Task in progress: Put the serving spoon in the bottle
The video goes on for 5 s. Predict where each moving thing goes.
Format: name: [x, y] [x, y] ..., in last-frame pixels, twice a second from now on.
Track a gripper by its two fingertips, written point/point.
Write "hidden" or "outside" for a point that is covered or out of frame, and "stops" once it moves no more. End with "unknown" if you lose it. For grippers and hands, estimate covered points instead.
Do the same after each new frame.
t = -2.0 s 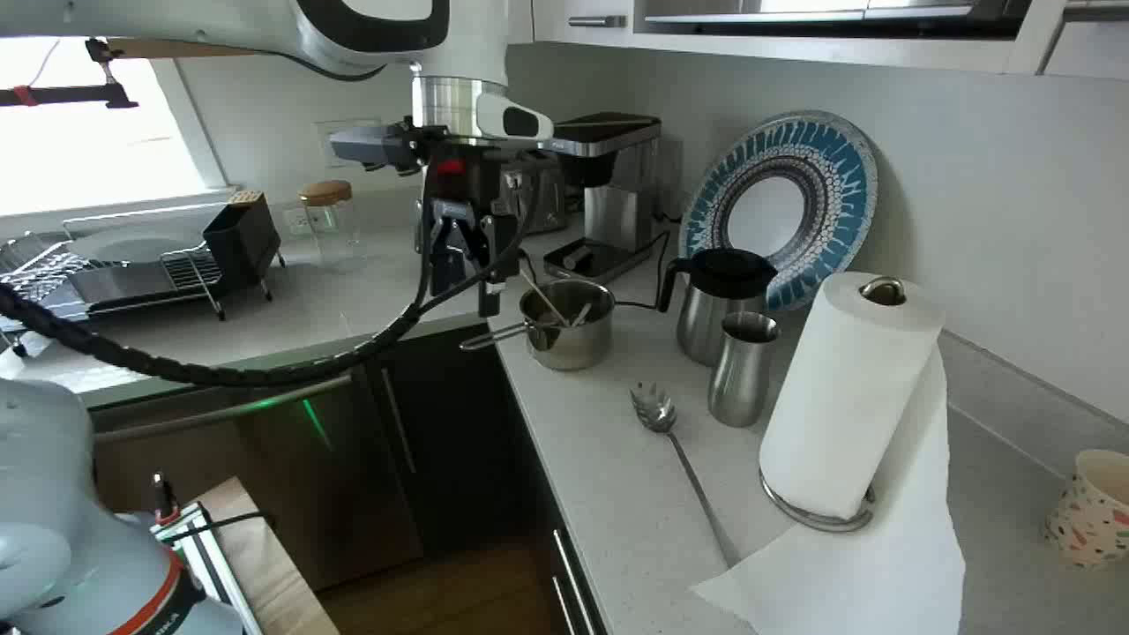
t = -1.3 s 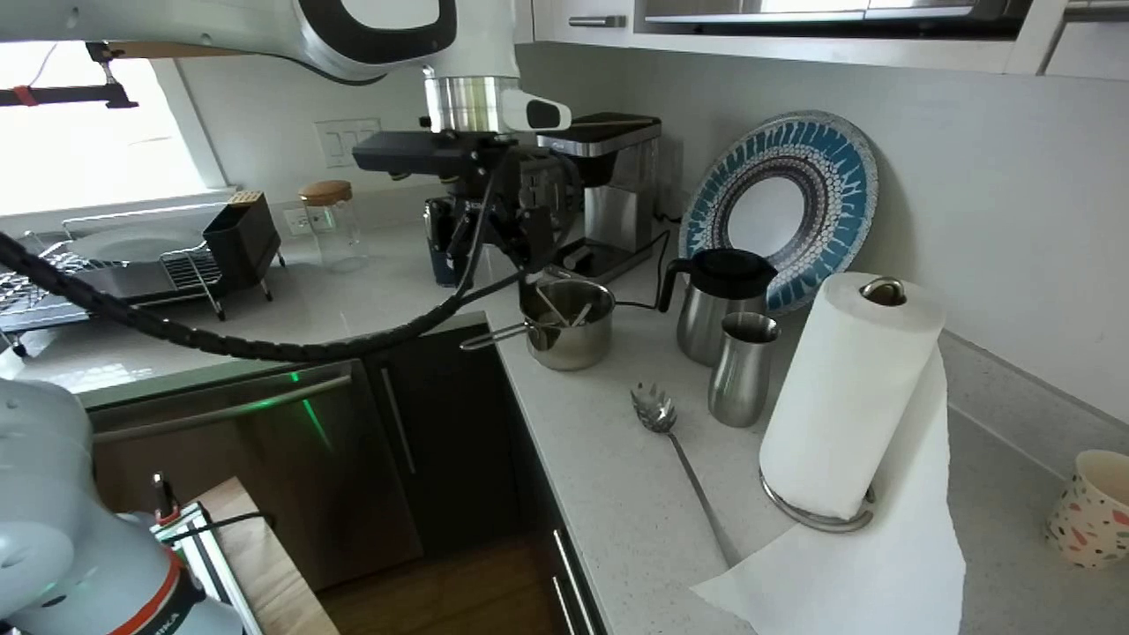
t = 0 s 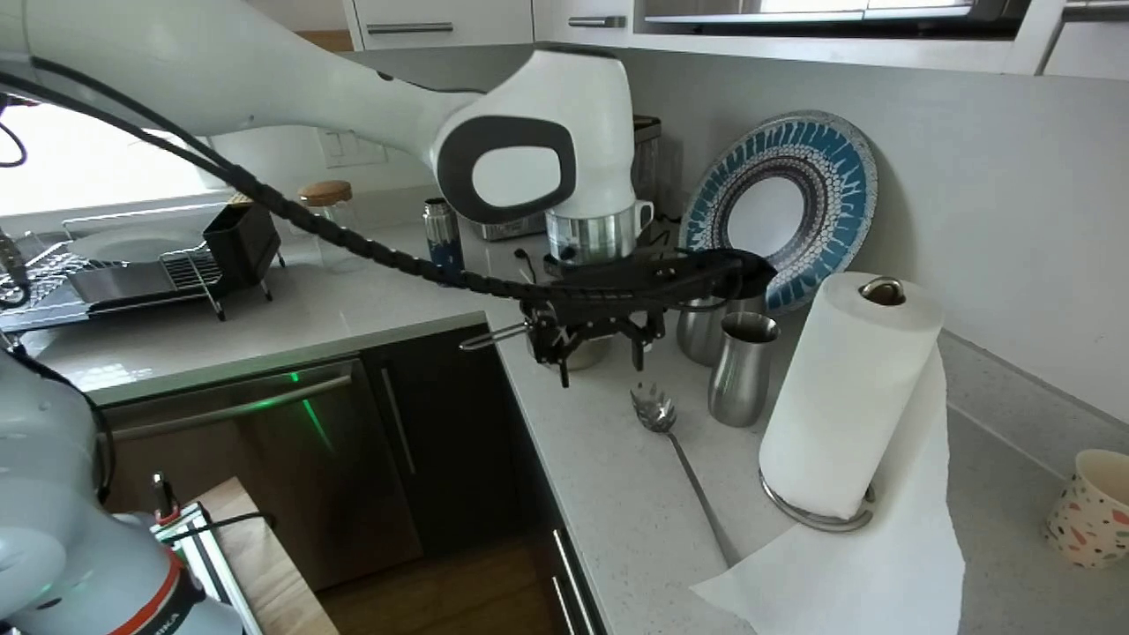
metal serving spoon: [688, 469] [688, 469] [688, 469] [688, 469] [688, 469] [687, 460] [664, 395] [629, 325] [593, 276] [560, 237] [521, 200]
gripper: [635, 368]/[567, 383] [636, 434]/[577, 444] [675, 416]/[617, 434] [691, 436]/[634, 452] [681, 452]/[653, 459] [681, 443]/[674, 446] [649, 361]/[643, 365] [597, 287]/[590, 292] [586, 280]/[580, 285] [492, 167]/[487, 172] [502, 181]/[496, 185]

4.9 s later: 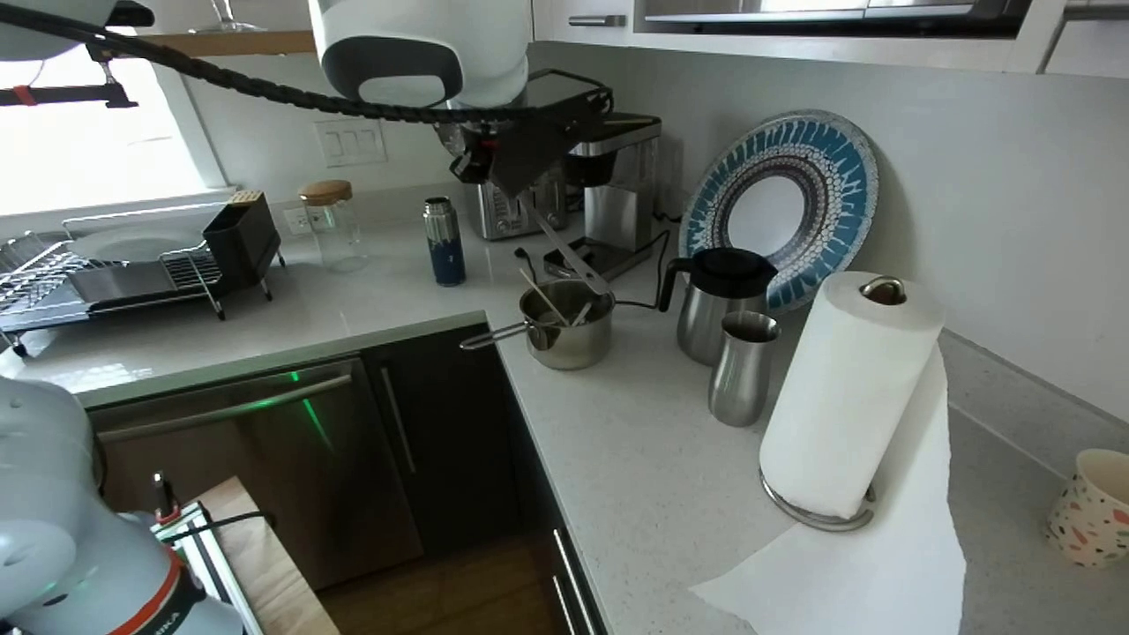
metal serving spoon: [538, 217] [473, 152] [407, 86] [432, 139] [414, 120] [419, 119] [429, 121] [430, 130] [435, 143] [436, 153] [436, 159]
gripper: [501, 180]/[496, 184] [449, 127]/[444, 131] [367, 29]/[362, 33] [401, 73]/[395, 75] [393, 51]/[387, 52] [417, 57]/[411, 57] [426, 70]/[420, 70] [426, 78]/[420, 78] [429, 88]/[423, 88] [431, 105]/[425, 106] [432, 106]/[426, 106]

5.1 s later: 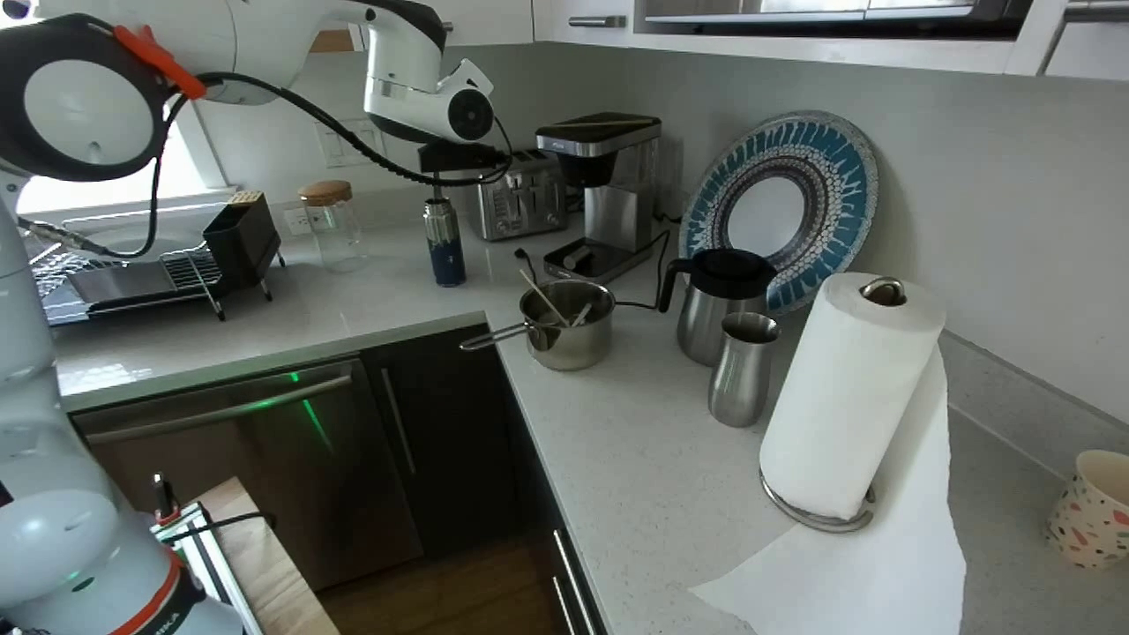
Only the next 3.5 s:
metal serving spoon: [436, 161] [437, 180] [436, 200] [437, 212] stops
gripper: [432, 111]/[426, 111] [432, 138]/[427, 138] [430, 164]/[425, 165] [437, 179]/[432, 180] [434, 186]/[429, 186] [443, 185]/[417, 187] [443, 166]/[403, 170] [423, 160]/[377, 169]

